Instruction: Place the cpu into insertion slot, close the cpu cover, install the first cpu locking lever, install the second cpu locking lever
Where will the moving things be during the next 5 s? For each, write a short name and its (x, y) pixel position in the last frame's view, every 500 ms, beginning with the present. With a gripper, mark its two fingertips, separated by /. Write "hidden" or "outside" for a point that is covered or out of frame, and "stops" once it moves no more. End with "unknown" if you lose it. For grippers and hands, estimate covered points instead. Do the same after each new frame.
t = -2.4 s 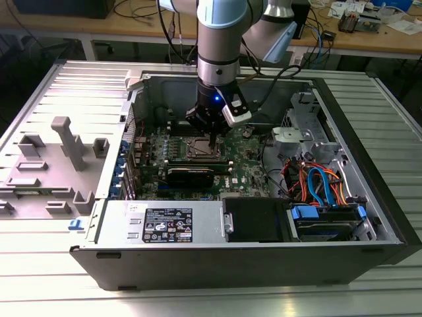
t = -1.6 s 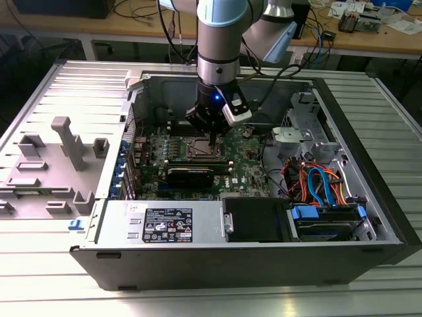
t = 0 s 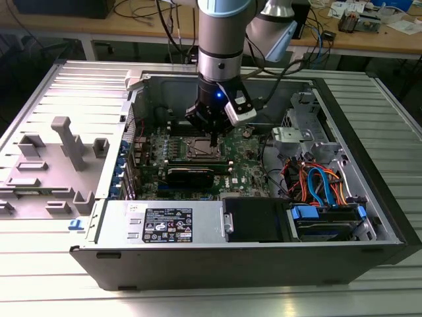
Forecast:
gripper: (214, 143)/(214, 143) (214, 149)/(214, 149) (209, 150)/(209, 150) (206, 150)/(206, 150) (204, 151)/(204, 151) (203, 151)/(203, 151) (203, 149)/(202, 149) stops

